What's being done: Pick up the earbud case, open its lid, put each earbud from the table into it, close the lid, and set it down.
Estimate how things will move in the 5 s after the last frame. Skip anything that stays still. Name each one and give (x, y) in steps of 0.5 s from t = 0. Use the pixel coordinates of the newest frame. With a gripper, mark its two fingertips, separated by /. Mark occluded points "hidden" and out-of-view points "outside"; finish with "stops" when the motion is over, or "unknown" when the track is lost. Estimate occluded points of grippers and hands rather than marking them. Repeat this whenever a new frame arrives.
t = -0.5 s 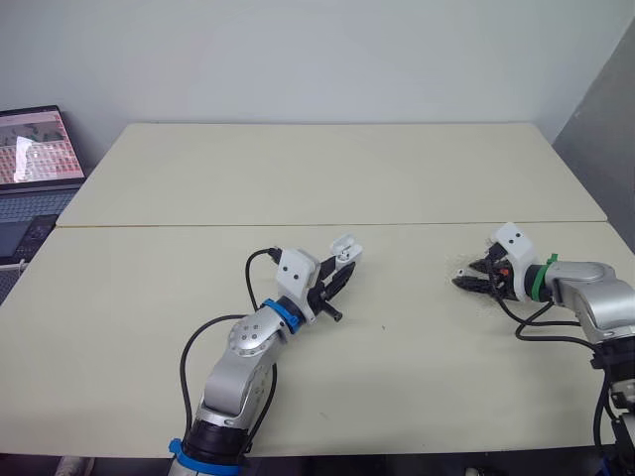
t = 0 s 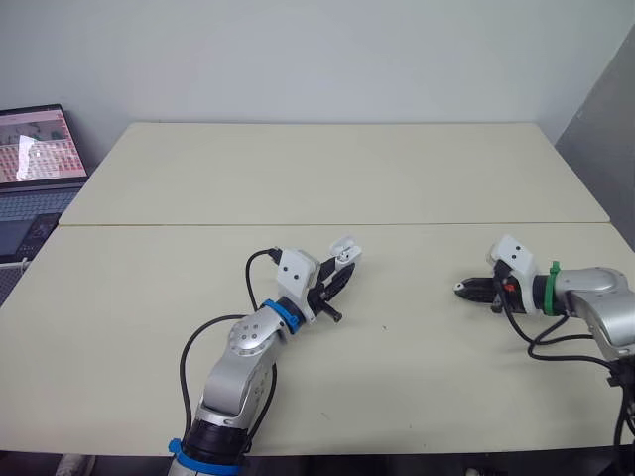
white earbud case: (345, 251) (345, 251) (345, 252) (344, 252) (344, 252) (345, 252) (346, 254) (349, 253) (351, 251) (351, 252) (368, 271)
white earbud: (461, 288) (481, 323) (500, 359) (502, 360) hidden hidden (435, 283) (385, 223) (361, 231) (357, 242) (374, 267)
white earbud: (342, 257) (342, 257) (341, 258) (340, 258) (340, 258) (341, 258) (343, 260) (345, 259) (346, 256) (345, 256) (361, 273)
left gripper: (338, 256)/(355, 262) (338, 256)/(355, 262) (337, 257)/(354, 263) (336, 257)/(354, 262) (336, 257)/(354, 263) (337, 257)/(355, 263) (339, 259)/(356, 265) (341, 257)/(359, 264) (343, 255)/(362, 261) (342, 256)/(360, 262) (359, 274)/(375, 285)
right gripper: (457, 284)/(454, 292) (469, 308)/(478, 330) (481, 332)/(501, 369) (495, 344)/(500, 378) (495, 355)/(497, 371) (465, 333)/(467, 347) (428, 276)/(426, 289) (385, 215)/(377, 226) (362, 223)/(354, 233) (367, 225)/(351, 245) (392, 225)/(379, 241)

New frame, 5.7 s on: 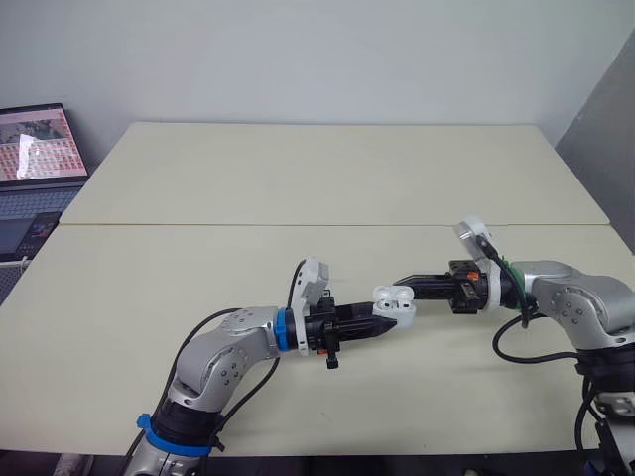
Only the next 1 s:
left gripper: (384, 304)/(398, 321) (384, 305)/(398, 322) (378, 294)/(392, 303)
right gripper: (394, 284)/(393, 291) (402, 297)/(402, 301) (414, 253)/(413, 257)

